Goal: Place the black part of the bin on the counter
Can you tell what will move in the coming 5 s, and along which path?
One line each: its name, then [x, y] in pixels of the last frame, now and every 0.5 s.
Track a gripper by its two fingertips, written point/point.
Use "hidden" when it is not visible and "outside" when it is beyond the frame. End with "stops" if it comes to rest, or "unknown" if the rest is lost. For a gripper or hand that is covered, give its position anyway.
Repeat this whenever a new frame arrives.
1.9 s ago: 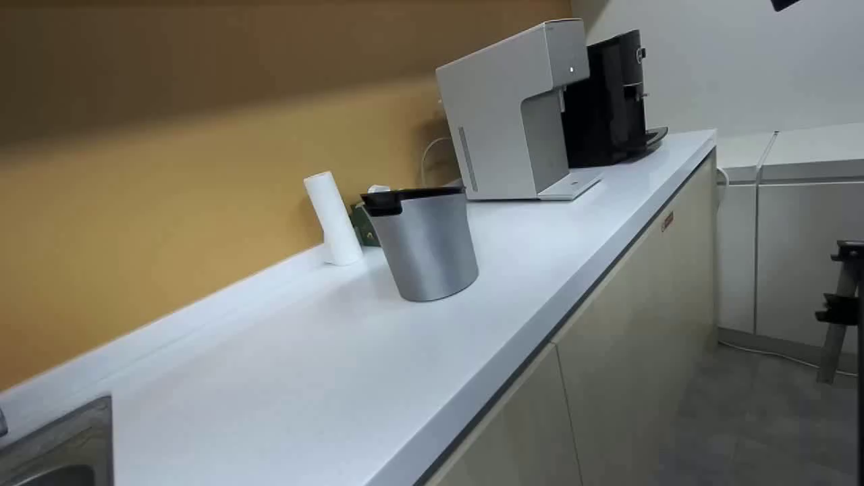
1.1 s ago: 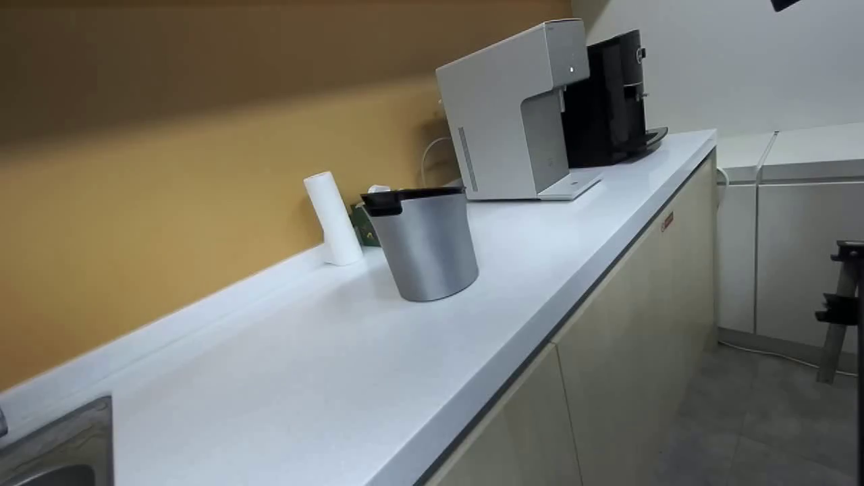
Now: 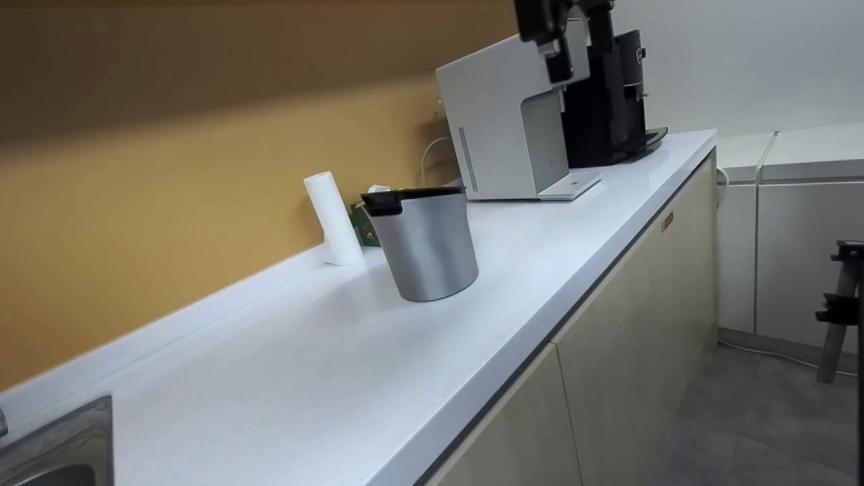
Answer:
gripper: [600, 55]/[561, 82] [575, 68]/[529, 94] [492, 99]/[431, 111] [435, 122]/[378, 135] [424, 134]/[372, 149] [439, 132]/[397, 149] [433, 155]/[391, 174] [430, 172]/[385, 191] [428, 169]/[383, 185] [431, 177]/[387, 193] [435, 191]/[392, 207]

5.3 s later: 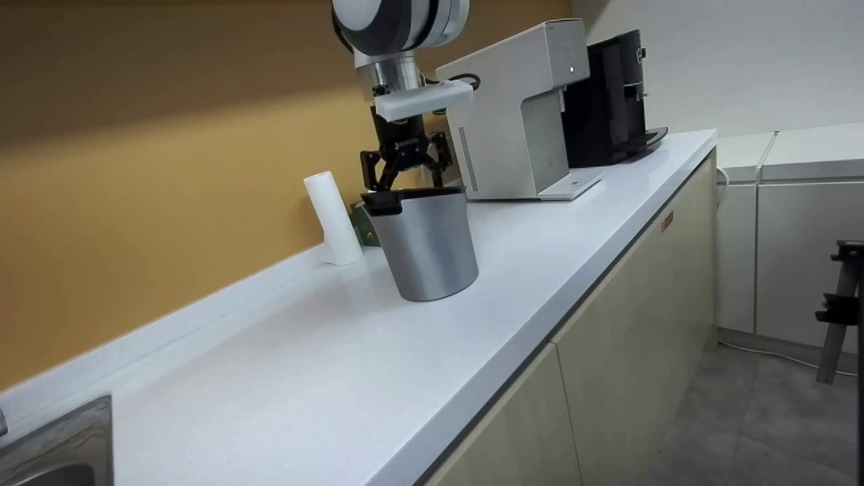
black inner bin bucket: [421, 240] [421, 240] [413, 229] [405, 216] [410, 187] [427, 144] [444, 100] [481, 128] [501, 165] [521, 189] [532, 203]
gripper: [438, 196]/[395, 212] [439, 203]/[414, 214] [437, 205]/[426, 212] [429, 194]/[417, 201] [415, 149]/[402, 154] [423, 100]/[410, 104] [464, 76]/[451, 81] [501, 105]/[489, 110] [520, 139]/[508, 144] [541, 161]/[528, 166] [552, 175]/[539, 180]

